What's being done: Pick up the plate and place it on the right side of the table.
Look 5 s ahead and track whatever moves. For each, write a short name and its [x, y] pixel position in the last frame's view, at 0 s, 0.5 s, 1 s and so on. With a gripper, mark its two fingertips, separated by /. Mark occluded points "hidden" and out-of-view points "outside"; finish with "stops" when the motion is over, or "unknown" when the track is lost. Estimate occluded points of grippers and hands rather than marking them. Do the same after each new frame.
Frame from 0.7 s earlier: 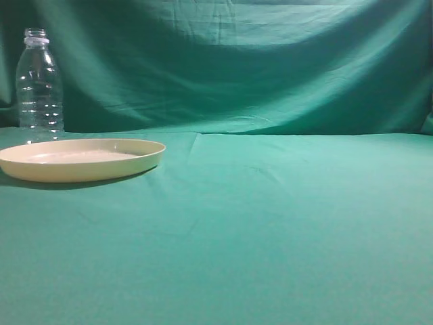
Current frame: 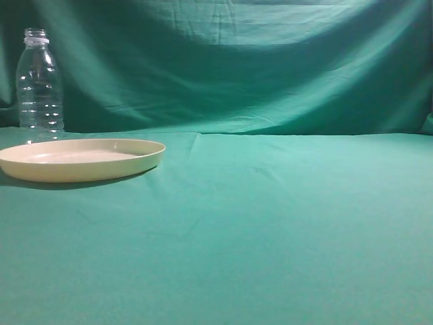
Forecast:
cream plate: [81, 160] [81, 160] [81, 160] [81, 160] [81, 160] [81, 160] [81, 160] [90, 155] [214, 104] [363, 99] [410, 149]
black robot gripper: outside outside outside outside outside [148, 115]/[192, 118] [140, 155]/[177, 154] [162, 141]/[172, 143] [264, 60]/[270, 59] [375, 25]/[383, 26] outside

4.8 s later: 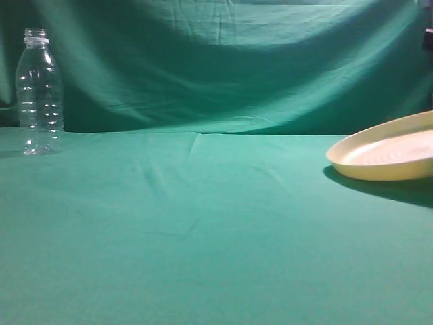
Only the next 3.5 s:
cream plate: [411, 146] [408, 154] [405, 162] [403, 169] stops

